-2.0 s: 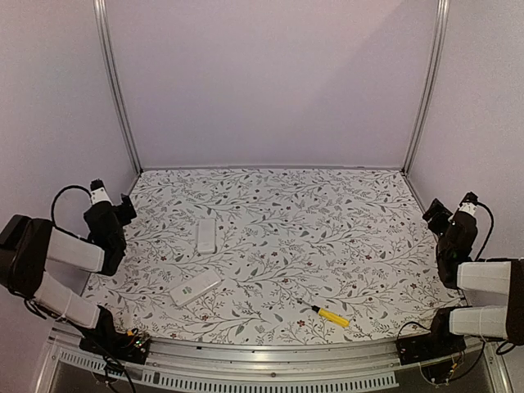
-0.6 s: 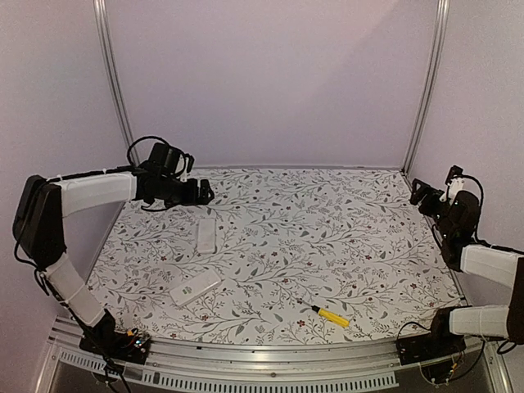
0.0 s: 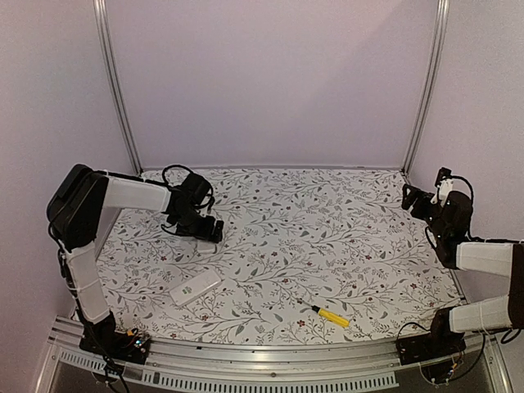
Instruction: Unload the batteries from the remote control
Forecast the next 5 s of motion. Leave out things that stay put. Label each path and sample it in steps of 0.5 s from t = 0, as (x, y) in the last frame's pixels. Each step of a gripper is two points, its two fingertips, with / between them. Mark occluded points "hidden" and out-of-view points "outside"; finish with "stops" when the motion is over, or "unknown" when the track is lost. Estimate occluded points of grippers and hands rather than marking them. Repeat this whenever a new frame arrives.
white remote control: (206, 236) (206, 236) (206, 235) (236, 225) (267, 238) (270, 243) (272, 247) (274, 245) (281, 218) (280, 189) (270, 194)
white battery cover: (206, 248) (206, 248) (203, 247) hidden hidden hidden hidden hidden (259, 223) (256, 191) (246, 197)
robot's left gripper: (194, 234)/(221, 239) (196, 235)/(218, 241) (200, 235)/(216, 240) (226, 227)/(240, 237) (261, 236)/(270, 254) (263, 241)/(272, 260) (261, 241)/(271, 260) (260, 239)/(272, 263) (237, 181)/(256, 197) (251, 203)/(253, 214) (245, 202)/(246, 207)
robot's right gripper: (405, 185)/(429, 194) (409, 183)/(434, 192) (409, 182)/(434, 191) (390, 165)/(412, 169) (320, 215)/(333, 218) (274, 235)/(284, 239) (266, 241)/(271, 244) (271, 241)/(275, 243) (293, 212)/(296, 213) (285, 182)/(287, 182) (277, 188)/(279, 188)

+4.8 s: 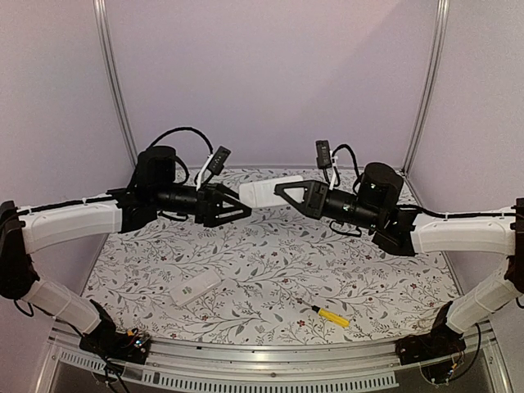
white remote control: (271, 192) (269, 197) (269, 198) (272, 199) (284, 200) (294, 202) (295, 209) (294, 221) (290, 238) (277, 277) (279, 284)
white battery cover: (247, 194) (245, 202) (246, 203) (244, 204) (245, 207) (246, 217) (246, 233) (249, 249) (251, 262) stops
red battery: hidden hidden hidden (253, 203) (264, 203) (275, 204) (277, 213) (277, 226) (274, 247) (265, 288) (266, 293)
red battery: hidden hidden hidden hidden (269, 203) (271, 204) (273, 213) (273, 227) (271, 249) (261, 291) (262, 295)
robot's left gripper: (249, 204)/(249, 211) (244, 200)/(245, 203) (245, 204)/(246, 205) (242, 202)/(243, 203) (243, 205)/(243, 205) (245, 212)/(245, 212) (241, 239)/(245, 239) (229, 230)/(247, 229) (216, 197)/(235, 198) (220, 201)/(238, 202) (223, 204)/(240, 204)
robot's right gripper: (278, 187)/(280, 187) (274, 193)/(276, 192) (274, 195)/(276, 194) (275, 194)/(277, 194) (289, 194)/(292, 195) (298, 196)/(301, 197) (304, 199)/(307, 201) (307, 207)/(310, 208) (290, 238)/(293, 238) (277, 272)/(280, 272) (277, 273)/(286, 275)

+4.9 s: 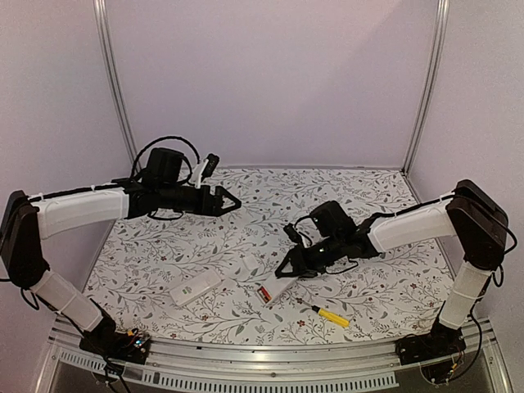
yellow-handled screwdriver: (326, 314) (326, 314) (326, 314) (326, 314) (326, 314) (326, 314) (326, 314) (326, 314) (319, 303) (298, 275) (282, 258)
red battery: (262, 296) (263, 295) (264, 295) (265, 296) (269, 300) stops
robot's left gripper: (222, 204)/(239, 204) (223, 204)/(240, 204) (223, 204)/(240, 204) (223, 204)/(240, 204) (223, 204)/(240, 204) (223, 204)/(240, 204) (222, 203)/(239, 203) (222, 203)/(239, 203) (226, 205)/(243, 206) (251, 224)/(261, 226) (261, 233)/(264, 233)
robot's right gripper: (277, 274)/(284, 275) (289, 255)/(312, 259) (284, 273)/(307, 278) (286, 280)/(307, 286) (269, 269)/(288, 274) (302, 283)/(325, 281) (323, 312)/(340, 307) (324, 320)/(336, 315) (319, 306)/(323, 304) (291, 272)/(296, 269) (280, 262)/(285, 258)

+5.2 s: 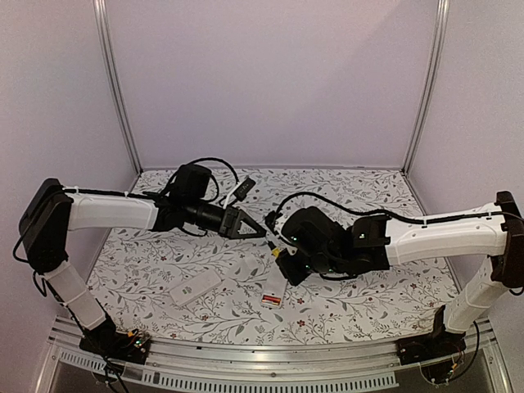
yellow-handled screwdriver: (278, 255) (277, 255) (261, 223) (257, 209) (260, 208) (262, 208) (266, 209) (304, 236) (320, 262) (308, 270) (289, 273)
robot's left gripper: (262, 234)/(265, 234) (264, 236)/(264, 236) (243, 207)/(243, 207) (231, 195)/(231, 195) (234, 195)/(234, 195) (234, 194)/(234, 194) (241, 195)/(239, 195) (245, 234)/(252, 230) (244, 259)/(256, 254) (244, 259)/(258, 255) (242, 254)/(258, 254)
robot's right gripper: (279, 261)/(283, 258) (276, 260)/(280, 256) (269, 238)/(296, 230) (266, 212)/(277, 212) (262, 205)/(265, 205) (262, 204)/(263, 204) (265, 204)/(266, 204) (308, 228)/(312, 229) (319, 264)/(324, 265) (305, 269)/(310, 270) (285, 269)/(289, 269)

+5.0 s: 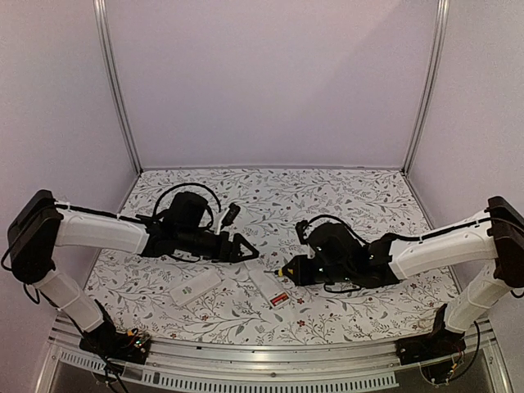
yellow-handled screwdriver: (289, 273) (304, 282) (311, 287) (312, 289) (312, 291) (312, 292) (309, 288) (309, 292) (309, 293) stops
robot's left gripper: (242, 255)/(257, 254) (242, 261)/(261, 267) (245, 263)/(264, 274) (249, 266)/(265, 277) (248, 247)/(266, 258) (252, 264)/(269, 274) (255, 269)/(269, 280) (256, 268)/(269, 279) (257, 268)/(269, 278) (255, 270)/(268, 278) (253, 271)/(268, 278)
robot's right gripper: (284, 269)/(289, 269) (302, 274)/(306, 273) (306, 285)/(311, 283) (306, 288)/(311, 287) (305, 290)/(310, 289) (305, 291)/(310, 289) (302, 287)/(307, 285) (302, 290)/(307, 288) (302, 292)/(307, 290) (301, 293)/(306, 292) (301, 296)/(306, 296)

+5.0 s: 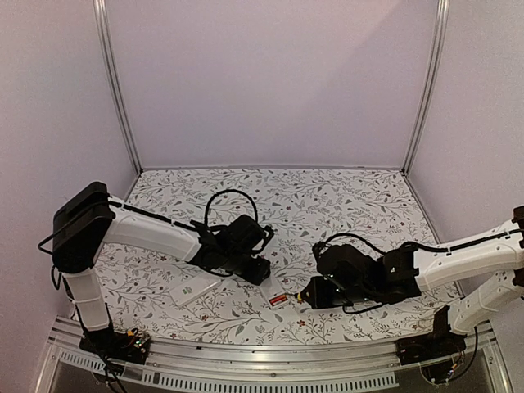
yellow-handled screwdriver: (310, 297) (309, 298) (293, 296) (298, 297) (305, 303) (304, 304) (297, 303) (284, 299) (292, 296) (312, 288) (308, 294)
red battery: (277, 298) (277, 299) (270, 301) (274, 302) (274, 302) (274, 302) (272, 303) (245, 309) (204, 311) (183, 312) (183, 312)
robot's left gripper: (253, 271)/(268, 278) (253, 271)/(267, 278) (254, 272)/(268, 279) (254, 272)/(268, 279) (254, 272)/(268, 279) (254, 272)/(268, 279) (254, 272)/(269, 279) (254, 272)/(269, 279) (253, 273)/(274, 283) (242, 284)/(266, 290) (244, 294)/(265, 295)
robot's right gripper: (301, 296)/(307, 296) (302, 298)/(307, 299) (291, 294)/(295, 295) (295, 295)/(299, 295) (300, 301)/(305, 302) (299, 302)/(304, 302) (295, 300)/(300, 301) (279, 296)/(284, 296) (289, 292)/(294, 291) (310, 287)/(315, 286) (312, 290)/(317, 289)

